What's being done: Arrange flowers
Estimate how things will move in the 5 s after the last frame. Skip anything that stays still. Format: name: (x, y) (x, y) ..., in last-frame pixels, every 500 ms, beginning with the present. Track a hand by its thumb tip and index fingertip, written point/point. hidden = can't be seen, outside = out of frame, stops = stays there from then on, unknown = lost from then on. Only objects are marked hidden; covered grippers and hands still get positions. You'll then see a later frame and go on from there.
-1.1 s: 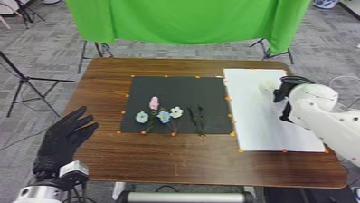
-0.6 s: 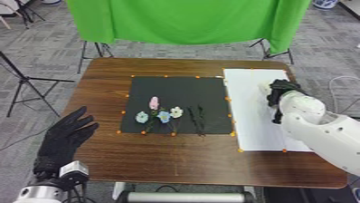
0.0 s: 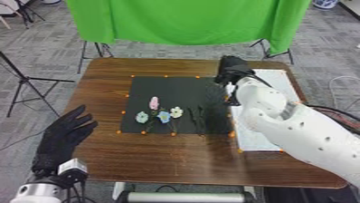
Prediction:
large cream white flower: hidden (268, 87) (268, 87) (268, 87) hidden hidden hidden hidden hidden hidden (220, 99)
left hand: (96, 123)/(91, 116) (97, 121)/(91, 114) (98, 121)/(93, 113) (100, 121)/(95, 113) (100, 122)/(95, 114) (101, 123)/(96, 115) (103, 122)/(98, 114) stops
right hand: (217, 82)/(220, 80) (186, 94)/(190, 91) (188, 100)/(191, 97) (190, 106)/(192, 103) (200, 96)/(203, 91) (213, 89)/(215, 81) (232, 92)/(235, 84) (252, 95)/(254, 87) (250, 98)/(253, 90) (234, 100)/(237, 93) (218, 103)/(221, 96)

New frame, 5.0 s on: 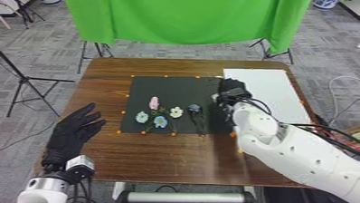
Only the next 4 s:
large cream white flower: (220, 99) (216, 108) (214, 116) (215, 120) (211, 123) stops
left hand: (105, 121)/(100, 114) (104, 122)/(99, 115) (103, 123)/(98, 115) (103, 125)/(98, 118) (104, 126)/(99, 119) (104, 127)/(99, 119) (92, 122)/(86, 114) stops
right hand: (218, 103)/(221, 96) (215, 109)/(216, 103) (213, 115)/(214, 109) (215, 118)/(217, 112) (213, 117)/(212, 109) (226, 109)/(212, 92) (253, 86)/(255, 76) (246, 101)/(250, 91) (249, 105)/(252, 96)

